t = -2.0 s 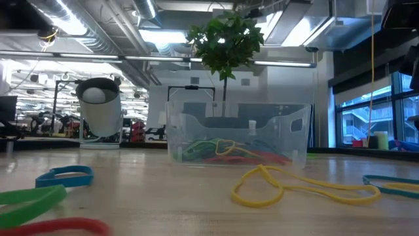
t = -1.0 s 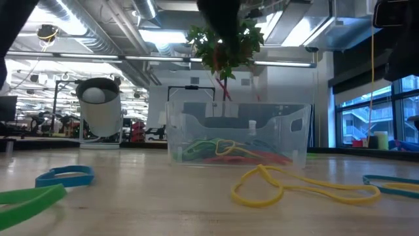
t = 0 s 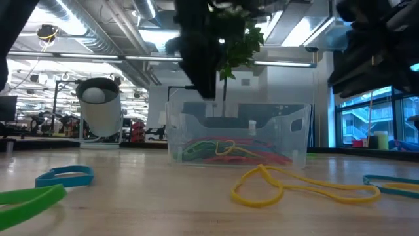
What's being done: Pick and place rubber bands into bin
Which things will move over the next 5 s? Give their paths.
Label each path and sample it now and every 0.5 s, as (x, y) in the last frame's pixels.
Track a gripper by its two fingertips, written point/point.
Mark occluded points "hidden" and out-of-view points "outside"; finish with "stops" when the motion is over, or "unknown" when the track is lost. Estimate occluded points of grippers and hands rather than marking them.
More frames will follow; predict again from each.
green rubber band: (308, 156) (308, 156) (308, 156) (308, 146) (310, 122) (306, 105) (279, 121) (263, 137) (254, 146) stops
blue rubber band: (65, 177) (65, 177) (65, 177) (65, 177) (65, 177) (65, 177) (65, 177) (65, 177) (65, 177) (82, 164) (126, 131)
robot's left gripper: (213, 99)/(209, 101) (205, 41)/(204, 34) (177, 71)/(182, 64) (169, 66)/(175, 59) (151, 69)/(156, 63) (129, 74)/(130, 68) (121, 72)/(120, 64) (113, 71)/(108, 63) (117, 54)/(109, 42) (94, 112)/(75, 105) (80, 191)/(73, 194)
robot's right gripper: (328, 83)/(340, 97) (287, 84)/(296, 89) (300, 127)/(305, 128) (304, 160)/(307, 160) (307, 129)/(307, 129) (300, 88)/(300, 88) (269, 103)/(269, 103) (261, 115)/(264, 117) (266, 101)/(274, 109) (338, 43)/(338, 55) (408, 27)/(397, 43)

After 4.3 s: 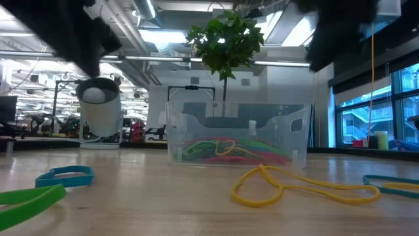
blue rubber band: (65, 177) (108, 144) (152, 111) (186, 98) (206, 116) (225, 134) (233, 142) stops
yellow rubber band: (402, 188) (402, 188) (402, 188) (402, 188) (402, 188) (402, 188) (402, 188) (402, 188) (402, 188) (402, 188) (398, 173)
robot's left gripper: (99, 76)/(82, 64) (89, 177)/(72, 182) (89, 168)/(89, 168) (208, 43)/(208, 43) (233, 79)/(234, 79) (229, 106)/(236, 105) (217, 53)/(226, 45) (167, 76)/(170, 75) (113, 61)/(114, 56) (93, 92)/(92, 89) (99, 91)/(98, 89)
robot's right gripper: (307, 64)/(311, 73) (380, 30)/(374, 45) outside outside outside outside outside outside outside outside outside

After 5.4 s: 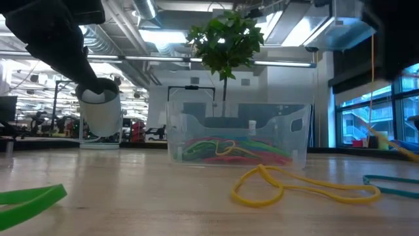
yellow rubber band: (392, 130) (234, 34) (241, 97) (242, 138) (233, 147) stops
green rubber band: (30, 205) (30, 205) (30, 205) (30, 205) (30, 205) (30, 205) (30, 205) (31, 201) (84, 159) (213, 68) (219, 120)
robot's left gripper: (103, 93)/(102, 92) (102, 94)/(102, 91) (104, 93)/(103, 90) (104, 92)/(103, 90) (118, 75)/(115, 68) (151, 40)/(146, 29) (118, 117)/(107, 108) outside (118, 66)/(118, 66) (215, 62)/(215, 62) (223, 104)/(224, 104)
robot's right gripper: (395, 83)/(395, 83) (260, 24)/(260, 24) (246, 68)/(246, 68) (234, 110)/(237, 111) (244, 86)/(250, 91) (330, 62)/(330, 73) (416, 67)/(404, 85) outside outside (406, 59)/(392, 77) (351, 58)/(349, 74)

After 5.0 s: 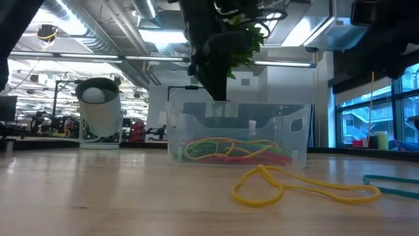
green rubber band: (219, 120) (221, 141) stops
red rubber band: hidden hidden hidden hidden hidden (264, 96) (260, 98) (255, 106) (261, 131) (262, 132) (262, 137)
robot's left gripper: (223, 104)/(224, 104) (218, 94)/(218, 93) (171, 82)/(171, 79) (148, 77)/(149, 71) (147, 76)/(147, 70) (150, 75)/(150, 70) (157, 65)/(158, 61) (160, 62)/(161, 57) (158, 65)/(159, 61) (158, 57)/(159, 52) (181, 47)/(185, 43)
robot's right gripper: (351, 58)/(349, 74) (305, 71)/(312, 81) (264, 86)/(274, 91) (252, 140)/(263, 141) (263, 164)/(267, 164) (262, 121)/(262, 121) (257, 62)/(257, 62) (258, 100)/(258, 100) (260, 117)/(264, 120) (261, 109)/(266, 116) (260, 98)/(259, 105)

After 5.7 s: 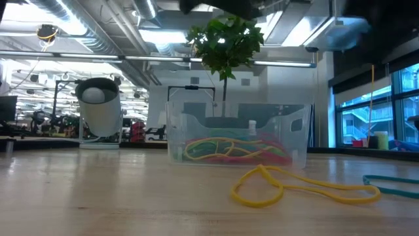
yellow rubber band: (302, 187) (302, 187) (304, 192) (299, 193) (296, 193) (294, 192) (288, 187) (272, 115) stops
robot's left gripper: (255, 18)/(265, 4) (270, 139)/(281, 137) (269, 189)/(269, 189) (287, 10)/(287, 10) (268, 84)/(279, 74) (237, 194)/(262, 196) (218, 209)/(218, 210) (270, 64)/(270, 64) (278, 48)/(278, 48) (253, 57)/(253, 57) (259, 58)/(260, 58)
robot's right gripper: (360, 49)/(353, 63) (407, 73)/(400, 86) (407, 72)/(400, 85) (407, 72)/(399, 85) (397, 75)/(391, 87) (396, 76)/(390, 87) (396, 76)/(390, 87) (396, 76)/(389, 87) (396, 79)/(390, 90) (402, 109)/(399, 119) (399, 103)/(395, 114)

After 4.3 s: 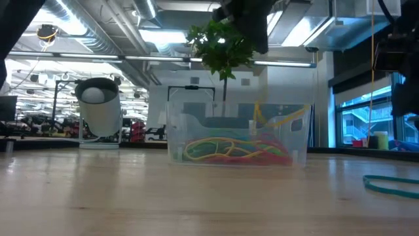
yellow rubber band: (275, 119) (272, 117) (272, 117) (272, 118) (272, 118) (272, 115) (272, 110) (266, 111) (252, 131) (243, 143) (243, 144)
robot's left gripper: (266, 51)/(266, 51) (257, 59)/(257, 59) (259, 65)/(260, 64) (266, 86)/(258, 90) (267, 109)/(258, 116) (263, 115)/(259, 118) (264, 105)/(264, 105) (262, 79)/(262, 79) (235, 94)/(235, 95) (240, 87)/(245, 90) (309, 26)/(315, 23)
robot's right gripper: (400, 105)/(396, 115) (399, 103)/(395, 114) (399, 103)/(395, 114) (394, 102)/(391, 112) (390, 95)/(387, 107) (390, 95)/(387, 106) (390, 95)/(387, 106) (391, 95)/(387, 106) (391, 96)/(387, 107) (391, 96)/(387, 107) (376, 71)/(372, 80)

